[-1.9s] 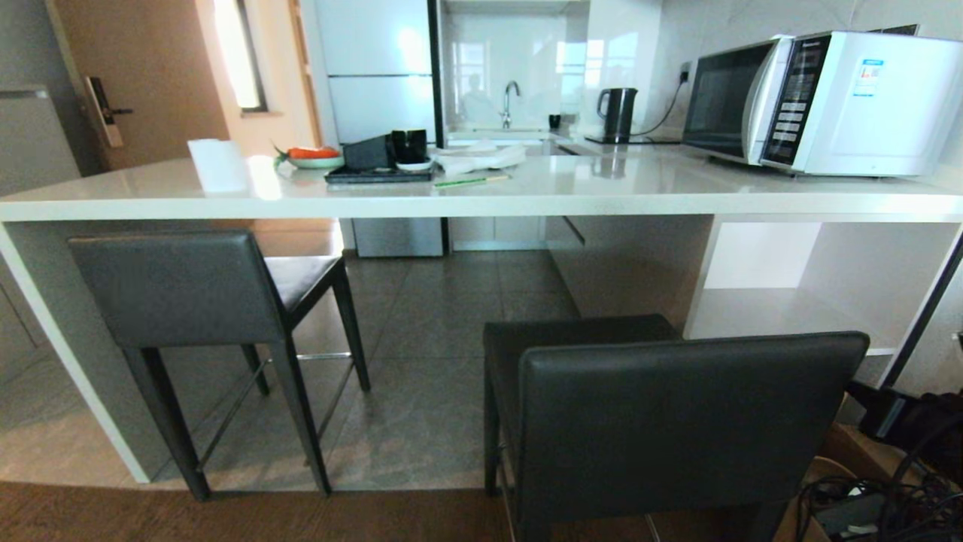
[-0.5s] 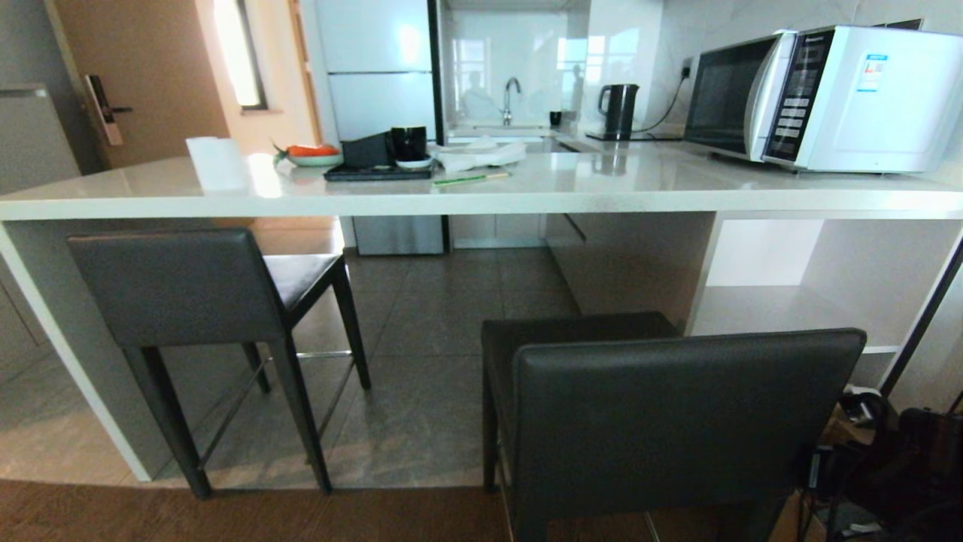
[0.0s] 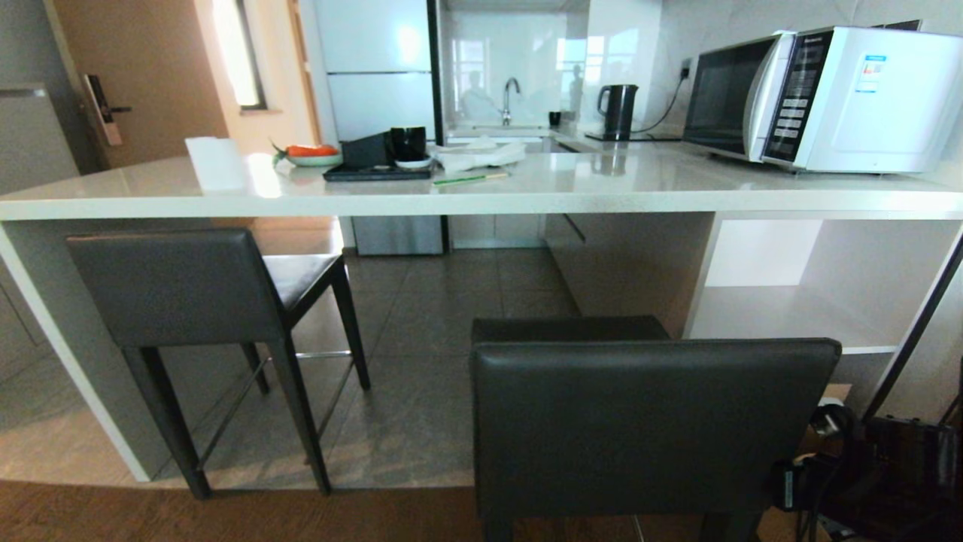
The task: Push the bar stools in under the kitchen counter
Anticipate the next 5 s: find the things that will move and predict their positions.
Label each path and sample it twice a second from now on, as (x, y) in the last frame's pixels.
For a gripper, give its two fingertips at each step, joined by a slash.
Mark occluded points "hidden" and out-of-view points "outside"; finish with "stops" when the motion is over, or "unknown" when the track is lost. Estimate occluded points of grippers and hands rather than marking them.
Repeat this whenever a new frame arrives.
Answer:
dark leather bar stool: (635, 438) (607, 437) (602, 437) (603, 433) (604, 429) (595, 429) (587, 429) (590, 428) (578, 420) (564, 411) (555, 406)
left gripper: outside outside outside outside (367, 368)/(373, 376) (387, 392)/(393, 400) (407, 414)/(413, 421) (427, 418)/(433, 425) (419, 394)/(425, 402) (413, 380)/(419, 389) (411, 378)/(417, 387)
right gripper: (751, 438)/(748, 447) (727, 424)/(724, 433) (731, 414)/(728, 423) (735, 405)/(732, 415) (734, 399)/(731, 408) (724, 400)/(721, 409) (715, 401)/(712, 410) (718, 402)/(715, 411) (706, 405)/(703, 414) (685, 390)/(682, 399) (671, 378)/(668, 387)

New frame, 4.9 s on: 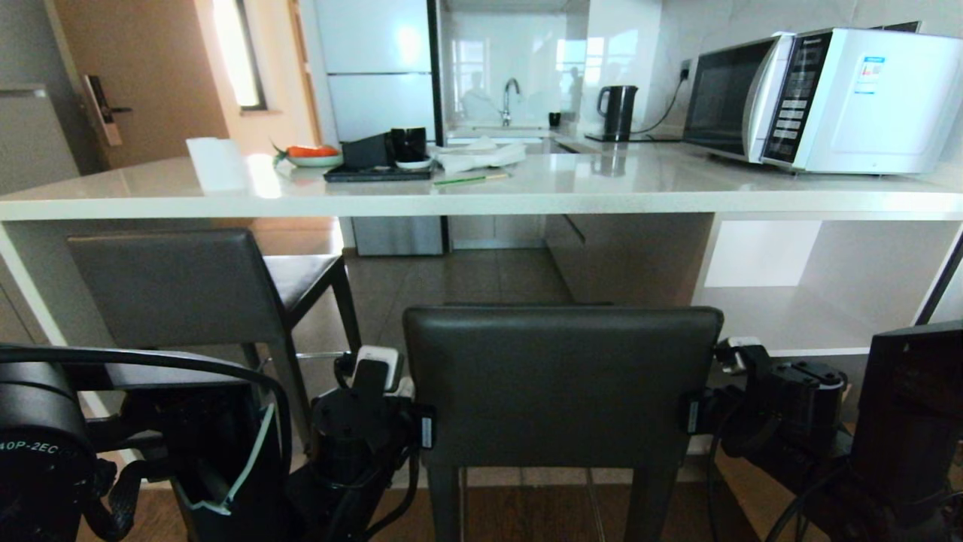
left gripper: (411, 378)/(417, 387) (412, 376)/(418, 386) (408, 375)/(414, 384) (408, 375)/(414, 384) (408, 376)/(414, 385) (408, 376)/(414, 385) (394, 376)/(400, 384) (371, 379)/(377, 385) (317, 386)/(323, 392) (227, 345)/(233, 353) outside
right gripper: (671, 378)/(668, 387) (671, 378)/(668, 387) (665, 378)/(662, 387) (665, 378)/(662, 387) (668, 381)/(665, 390) (672, 383)/(669, 392) (691, 377)/(688, 386) (719, 375)/(716, 383) (764, 389)/(761, 396) (831, 356)/(827, 365) outside

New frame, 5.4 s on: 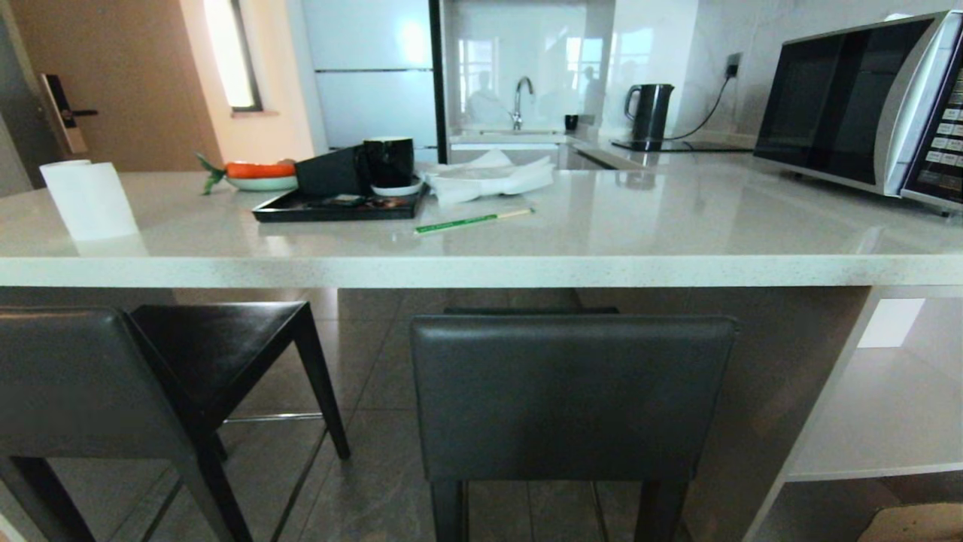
dark leather bar stool: (567, 413) (567, 413) (567, 413) (567, 413) (567, 413) (567, 413) (567, 413) (567, 413) (560, 403) (548, 386) (541, 383)

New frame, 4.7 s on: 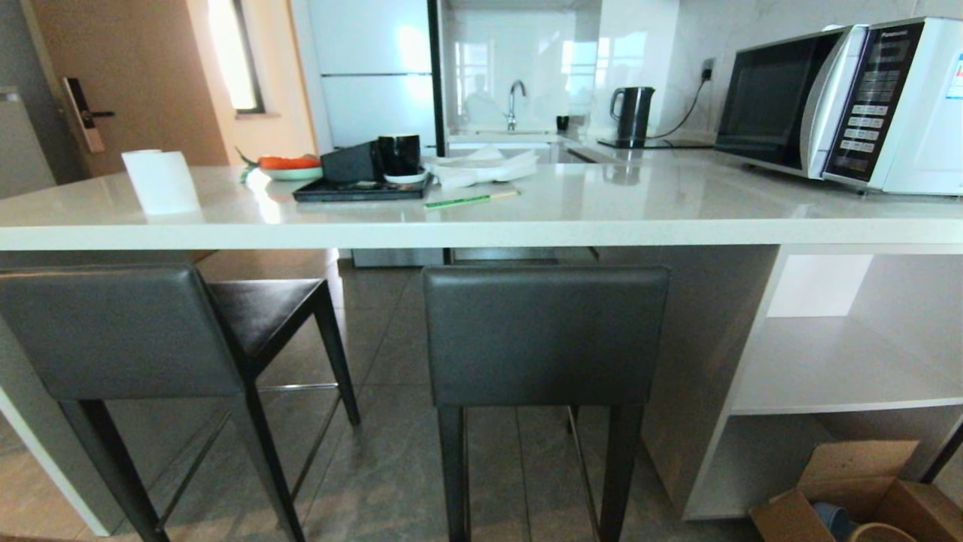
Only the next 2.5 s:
dark leather bar stool: (542, 378) (540, 389) (538, 410) stops

